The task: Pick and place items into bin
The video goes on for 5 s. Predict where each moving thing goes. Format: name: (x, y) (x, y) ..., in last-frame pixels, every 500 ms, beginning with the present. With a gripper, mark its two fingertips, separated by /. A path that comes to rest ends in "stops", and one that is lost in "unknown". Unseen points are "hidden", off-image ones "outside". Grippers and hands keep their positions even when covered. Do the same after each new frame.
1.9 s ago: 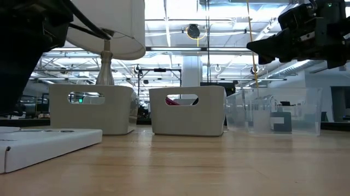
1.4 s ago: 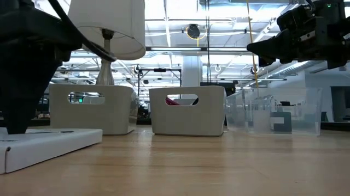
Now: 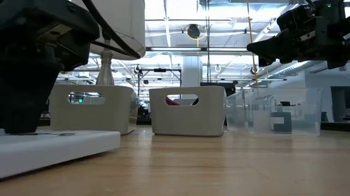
flat white box: (37, 147) (85, 42) (103, 60) (102, 91) hidden hidden hidden hidden hidden hidden hidden
white plastic bin with handles: (94, 109) (94, 109) (94, 109) (98, 107) (101, 107) (102, 109) (102, 109) (102, 109) (101, 109) (98, 109) (97, 109)
robot's left gripper: (19, 165)/(23, 165) (96, 60)/(97, 60) (96, 62)/(97, 62) (98, 90)/(100, 90) (97, 100)/(97, 101) (94, 98)/(103, 99) (87, 76)/(93, 76) (81, 98)/(81, 98) (75, 97)/(76, 97) (100, 92)/(100, 92) (127, 95)/(127, 95)

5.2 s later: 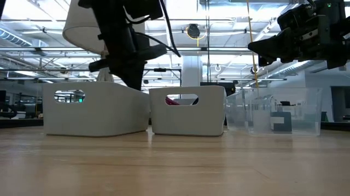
flat white box: hidden hidden hidden hidden hidden hidden hidden hidden (3, 134) (11, 137) (14, 137)
white plastic bin with handles: (97, 109) (97, 109) (100, 109) (103, 109) stops
robot's left gripper: (138, 94)/(138, 94) (146, 111)/(147, 111) (145, 108)/(146, 108) (145, 102)/(145, 102) (113, 73)/(113, 73) (12, 74)/(11, 74) outside outside outside (20, 104)/(13, 97) outside

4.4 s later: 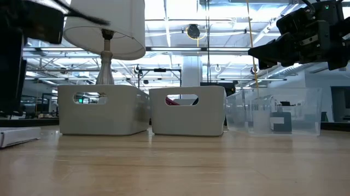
flat white box: (10, 137) (14, 137) (18, 137) (42, 118) (81, 88) (119, 57) (118, 82) hidden hidden hidden hidden
robot's left gripper: (19, 110)/(13, 103) outside outside outside (41, 72)/(41, 72) (113, 37)/(113, 37) (103, 77)/(103, 77) (94, 88)/(95, 88) (105, 65)/(111, 63) outside (172, 34)/(172, 34)
robot's right gripper: (249, 51)/(249, 51) (249, 51)/(249, 51) (249, 51)/(249, 51) (249, 51)/(249, 51) (249, 51)/(249, 51) (249, 51)/(249, 51) (250, 52)/(250, 52) (250, 52)/(250, 52) (250, 52)/(250, 52) (254, 45)/(254, 45) (255, 47)/(255, 47)

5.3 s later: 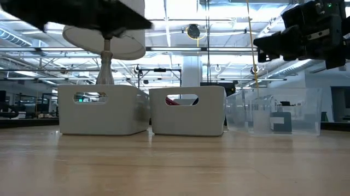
robot's left gripper: (154, 23)/(154, 23) (103, 39)/(103, 39) (93, 42)/(93, 42) (93, 51)/(93, 51) (83, 42)/(83, 42) (79, 36)/(79, 36) (76, 40)/(76, 40) (85, 43)/(85, 43) (84, 44)/(84, 44) stops
robot's right gripper: (255, 42)/(255, 42) (258, 25)/(258, 25) (258, 55)/(258, 55) (260, 53)/(260, 53) (264, 45)/(264, 45) (277, 38)/(277, 38) (284, 43)/(284, 43) (294, 36)/(294, 36) (288, 56)/(288, 56) (272, 64)/(272, 64) (272, 63)/(272, 63)

